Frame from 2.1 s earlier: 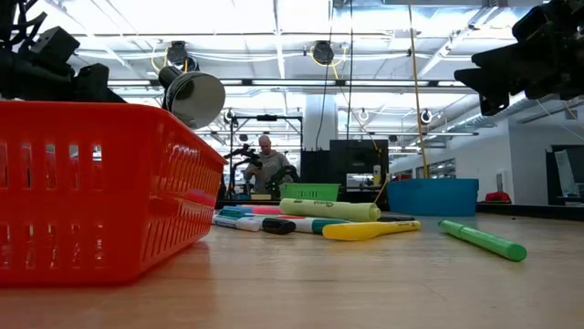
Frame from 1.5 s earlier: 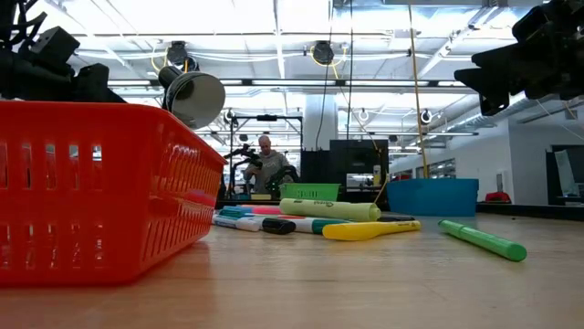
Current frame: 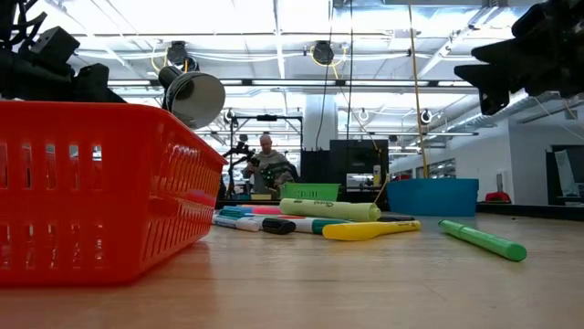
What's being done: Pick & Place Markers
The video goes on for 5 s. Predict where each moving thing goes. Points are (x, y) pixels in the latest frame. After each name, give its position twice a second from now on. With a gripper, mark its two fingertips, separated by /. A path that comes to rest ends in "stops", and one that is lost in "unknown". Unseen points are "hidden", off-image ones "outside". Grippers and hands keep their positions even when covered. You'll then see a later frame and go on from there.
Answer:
pale yellow highlighter: (329, 209) (329, 209) (329, 209) (329, 209) (329, 209) (329, 209) (331, 208) (333, 207) (334, 200) stops
green highlighter: (482, 240) (482, 240) (482, 240) (482, 240) (482, 240) (482, 240) (482, 240) (482, 240) (470, 239) (461, 237) (461, 237)
bright yellow highlighter: (369, 230) (369, 230) (369, 230) (369, 230) (369, 230) (369, 230) (370, 230) (372, 229) (378, 229) (383, 230) (383, 230)
robot's right gripper: (472, 72)/(459, 86) (470, 52)/(458, 70) (450, 0)/(435, 26) (332, 70)/(341, 89) (323, 148)/(336, 153) (322, 175)/(335, 176) (332, 217)/(345, 214) (334, 205)/(343, 204) (336, 205)/(340, 205) stops

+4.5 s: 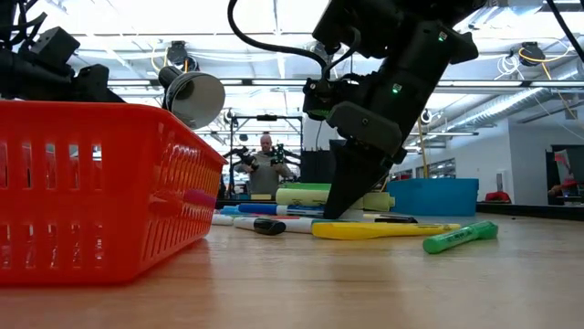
pale yellow highlighter: (335, 199) (338, 198) (336, 211) (341, 217) (342, 217) (346, 216) (352, 213) (358, 211) (354, 172) (371, 139) (404, 148)
white marker with black cap: (260, 225) (260, 225) (253, 226) (253, 226) (253, 226) (252, 226) (250, 226) stops
robot's right gripper: (337, 206)/(341, 206) (339, 207)/(343, 207) (337, 194)/(341, 195) (337, 190)/(342, 191) (341, 193)/(345, 193) (346, 209)/(350, 207) (359, 228)/(361, 224) (360, 228)/(360, 227) (348, 163)/(349, 164) (373, 133)/(374, 133) (404, 144)/(406, 145)

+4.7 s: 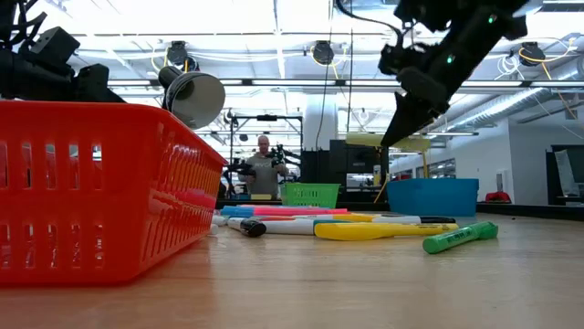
pale yellow highlighter: (388, 142) (415, 153) (431, 165) hidden hidden hidden hidden hidden hidden hidden hidden
robot's left gripper: (112, 106)/(130, 104) (112, 106)/(130, 104) (112, 106)/(130, 104) (112, 106)/(130, 104) (112, 106)/(130, 104) (112, 106)/(130, 105) (116, 106)/(133, 102) (143, 96)/(147, 76) (155, 110)/(159, 88) (160, 127)/(163, 105) (203, 84)/(199, 70)
robot's right gripper: (388, 140)/(390, 141) (416, 153)/(419, 152) (431, 164)/(435, 164) (429, 164)/(437, 164) (386, 75)/(386, 85) (450, 10)/(438, 26) (463, 42)/(450, 52) (453, 61)/(446, 65) (452, 47)/(445, 51) (452, 55)/(445, 61) (452, 44)/(445, 52)

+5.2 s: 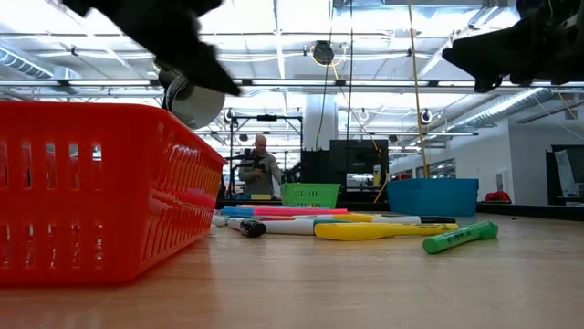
light blue highlighter: (261, 212) (261, 212) (261, 212) (266, 212) (266, 212) (266, 212) (266, 212) (267, 212) (272, 212) (286, 174) (299, 135)
robot's left gripper: (246, 93)/(238, 84) (305, 171)/(298, 173) (285, 191)/(277, 193) (290, 199)/(285, 205) (283, 168)/(287, 173) (285, 180)/(290, 187) (287, 189)/(288, 196) (290, 192)/(290, 194) (292, 214)/(293, 217) (290, 222)/(291, 224) (297, 174)/(298, 175)
robot's right gripper: (453, 54)/(445, 62) (453, 61)/(445, 68) (453, 64)/(446, 71) stops

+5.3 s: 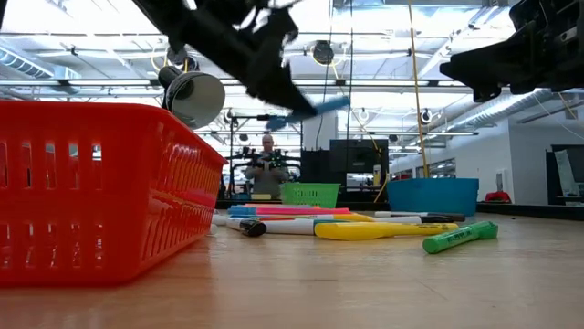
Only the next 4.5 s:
light blue highlighter: (308, 112) (308, 101) (311, 90) (310, 91) (309, 93) (311, 97) (337, 123) (404, 132) hidden hidden
robot's left gripper: (316, 110)/(317, 110) (314, 100)/(315, 99) (318, 89)/(318, 88) (317, 90)/(317, 89) (317, 90)/(317, 89) (319, 87)/(321, 85) (308, 56)/(319, 50) (277, 71)/(287, 70) (278, 70)/(288, 69) (276, 74)/(284, 73)
robot's right gripper: (451, 69)/(444, 76) (412, 73)/(406, 79) (354, 69)/(350, 78) (345, 71)/(341, 81) (344, 75)/(341, 81) (343, 81)/(342, 84) (360, 110)/(361, 110) (423, 117)/(426, 114) (443, 144)/(448, 139) (420, 138)/(431, 131)

